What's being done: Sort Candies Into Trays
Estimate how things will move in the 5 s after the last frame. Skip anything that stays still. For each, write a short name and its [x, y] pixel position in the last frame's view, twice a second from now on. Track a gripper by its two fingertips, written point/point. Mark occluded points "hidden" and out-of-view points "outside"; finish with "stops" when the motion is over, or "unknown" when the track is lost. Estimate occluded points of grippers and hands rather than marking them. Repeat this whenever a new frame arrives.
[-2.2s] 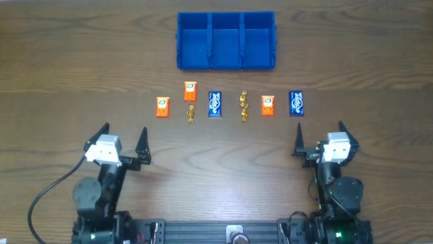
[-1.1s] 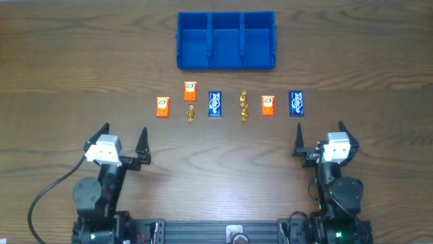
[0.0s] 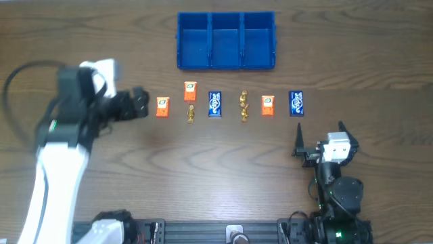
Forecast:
orange Tic Tac box: [162, 107] [162, 107] [162, 107] [162, 107] [162, 107] [164, 99] [166, 89] [180, 63] [193, 36] [193, 34] [192, 42]
robot's left gripper: [128, 81]/[161, 82] [163, 93]/[191, 96] [160, 93]/[187, 97] [162, 93]/[184, 95] [166, 92]/[181, 94] [173, 93]/[183, 94] [176, 70]/[187, 70] [207, 2]/[219, 2] [205, 15]/[216, 14] [203, 12]/[214, 11] [195, 8]/[217, 7]

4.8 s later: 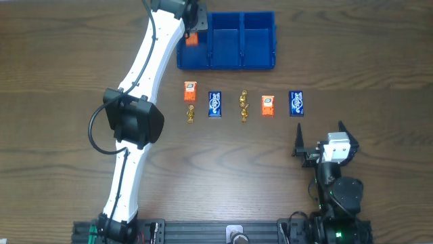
orange Tic Tac box: [191, 37] [194, 49] hidden hidden hidden hidden hidden hidden [194, 49] stops
orange Tic Tac box: [190, 91] [190, 91] [190, 91] [190, 92] [191, 93] [191, 94] [191, 94] hidden hidden [192, 40] [193, 48]
robot's left gripper: [197, 10]/[216, 10] [196, 3]/[222, 3] [190, 71]/[222, 72] [188, 82]/[218, 81] [190, 85]/[218, 85] [197, 85]/[211, 85] [200, 84]/[210, 84] [208, 32]/[220, 31] [205, 16]/[217, 16] [199, 21]/[210, 20] [197, 22]/[219, 21]

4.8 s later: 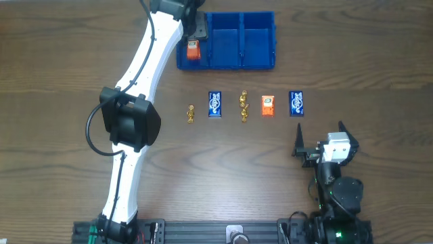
orange Tic Tac box: [268, 106] [268, 106] [268, 106] [268, 106] [268, 107] [268, 107] [263, 91] hidden [191, 33] [192, 35] [194, 49]
robot's left gripper: [194, 21]/[216, 20] [244, 35]/[271, 36] [275, 87]/[301, 89] [275, 100]/[297, 101] [280, 101]/[296, 102] [282, 102]/[293, 102] [278, 91]/[289, 92] [200, 1]/[213, 0] [199, 14]/[210, 15] [201, 14]/[213, 15] [195, 14]/[218, 15]

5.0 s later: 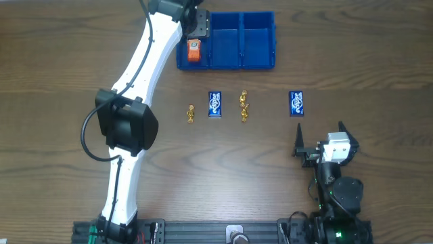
robot's left gripper: [195, 14]/[218, 15] outside [53, 91]/[102, 87] [84, 106]/[127, 110] [100, 113]/[140, 118] [109, 117]/[147, 123] stops
robot's right gripper: [301, 125]/[338, 122] [301, 125]/[338, 122] [301, 125]/[338, 122] [300, 125]/[338, 122] [300, 125]/[338, 122] [300, 125]/[338, 122] [300, 125]/[338, 122] [303, 120]/[340, 119] [302, 87]/[340, 87] [286, 101]/[318, 102] [282, 107]/[312, 109]

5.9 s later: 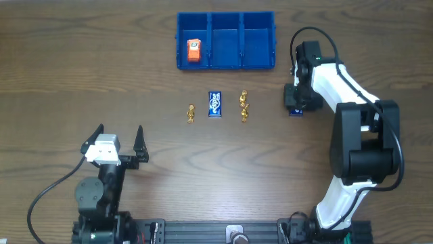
blue Eclipse gum pack: [296, 104] [289, 60] [254, 40] [229, 46] [228, 46] [229, 50] hidden hidden hidden [229, 51] [229, 51]
robot's right gripper: [292, 106]/[301, 107] [283, 40]/[294, 40] [234, 13]/[246, 12] [222, 33]/[232, 33] [222, 30]/[232, 30] [216, 32]/[243, 32] [204, 48]/[238, 46] [203, 92]/[233, 92] [205, 106]/[232, 106] [208, 106]/[225, 106] [212, 105]/[221, 105]

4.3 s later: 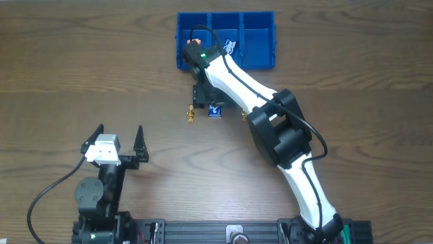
blue Eclipse gum pack: [214, 104] [214, 104] [214, 104] hidden [230, 39] [228, 43] [227, 45] [225, 46] [219, 49] hidden [219, 49]
robot's right gripper: [206, 106]/[229, 106] [210, 105]/[222, 105] [211, 104]/[220, 104] [218, 10]/[230, 11] [228, 14]/[238, 13] [226, 29]/[236, 29] [225, 29]/[235, 29] [217, 30]/[242, 30] [217, 40]/[244, 39] [183, 81]/[212, 77] [179, 109]/[205, 107]

